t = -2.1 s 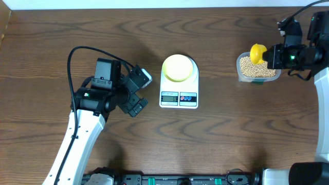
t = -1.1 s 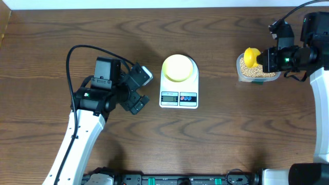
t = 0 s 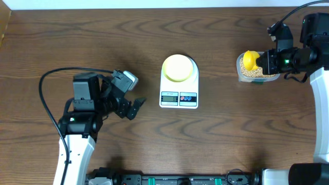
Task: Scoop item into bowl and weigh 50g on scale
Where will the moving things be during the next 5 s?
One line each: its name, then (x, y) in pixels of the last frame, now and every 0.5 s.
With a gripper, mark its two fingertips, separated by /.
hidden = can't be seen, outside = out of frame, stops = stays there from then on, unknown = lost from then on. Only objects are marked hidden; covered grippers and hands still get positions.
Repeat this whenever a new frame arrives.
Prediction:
yellow measuring scoop: (252, 60) (252, 60) (252, 60) (252, 60) (252, 60) (252, 60) (252, 60) (252, 61) (255, 60) (257, 58) (262, 55)
robot's left gripper: (125, 82)/(145, 99) (133, 83)/(149, 102) (128, 79)/(145, 99) (133, 81)/(147, 102) (132, 78)/(148, 98) stops
robot's right gripper: (257, 61)/(257, 61) (257, 61)/(257, 61) (257, 61)/(257, 61) (258, 61)/(258, 61) (258, 61)/(258, 61) (258, 61)/(258, 61) (258, 61)/(258, 61) (258, 61)/(258, 61) (259, 61)/(259, 61) (262, 58)/(262, 58) (267, 57)/(267, 57)

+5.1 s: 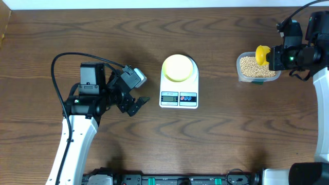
yellow measuring scoop: (263, 55) (268, 48) (271, 33) (275, 39) (273, 45) (273, 49) (272, 53) (266, 61) (264, 58) (263, 57) (263, 52)
robot's right gripper: (267, 56)/(267, 56) (273, 48)/(273, 48) (277, 28)/(277, 28) (279, 39)/(279, 39) (278, 41)/(278, 41) (275, 46)/(275, 46) (273, 49)/(273, 49) (268, 57)/(268, 57) (267, 53)/(267, 53) (265, 53)/(265, 53) (265, 49)/(265, 49)

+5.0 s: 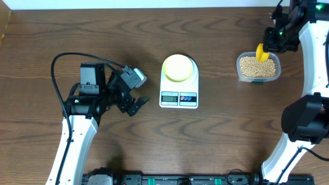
yellow measuring scoop: (263, 52) (261, 52) (264, 55) (270, 60) (273, 65) (268, 67) (262, 69) (259, 69) (259, 69) (264, 67) (268, 65)
robot's right gripper: (265, 49)/(265, 49) (263, 48)/(263, 48) (269, 51)/(269, 51) (272, 58)/(272, 58) (273, 60)/(273, 60) (264, 67)/(264, 67) (258, 68)/(258, 68) (261, 67)/(261, 67) (261, 67)/(261, 67) (272, 67)/(272, 67) (280, 66)/(280, 66)

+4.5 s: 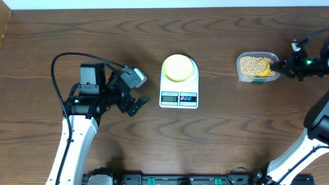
yellow measuring scoop: (264, 67) (268, 65) (269, 62) (256, 58) (226, 56) (197, 54) (188, 57) (180, 60) (179, 63) (180, 62) (181, 61)
robot's right gripper: (272, 67)/(272, 67) (280, 66)/(280, 66) (282, 63)/(282, 63) (268, 59)/(268, 59) (235, 56)/(235, 56) (208, 53)/(208, 53) (194, 53)/(194, 53) (188, 57)/(188, 57) (185, 61)/(185, 61) stops

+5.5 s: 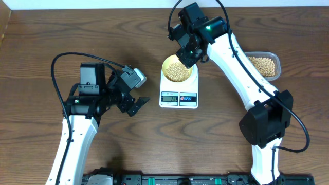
yellow measuring scoop: (181, 59) (179, 59) (211, 47) (248, 43) (260, 55) (263, 62) (260, 63) (257, 64) (255, 64) (254, 66) (253, 67)
robot's right gripper: (185, 58)/(185, 58) (182, 58)/(182, 58) (205, 36)/(205, 36) (253, 42)/(253, 42) (263, 52)/(263, 52) (265, 59)/(265, 59) (262, 62)/(262, 62) (258, 62)/(258, 62) (256, 62)/(256, 62) (253, 64)/(253, 64) (256, 64)/(256, 64)

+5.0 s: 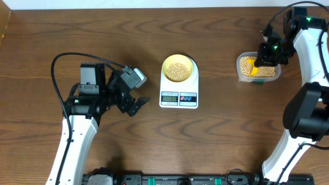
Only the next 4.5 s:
yellow measuring scoop: (253, 67) (252, 67) (250, 68) (253, 67) (267, 64) (260, 58) (221, 54) (206, 57) (191, 59) (179, 62)
robot's right gripper: (256, 64)/(256, 64) (254, 66)/(254, 66) (253, 67)/(253, 67) (252, 67)/(252, 67) (275, 65)/(275, 65) (270, 60)/(270, 60) (229, 55)/(229, 55) (205, 55)/(205, 55) (191, 60)/(191, 60) (183, 63)/(183, 63)

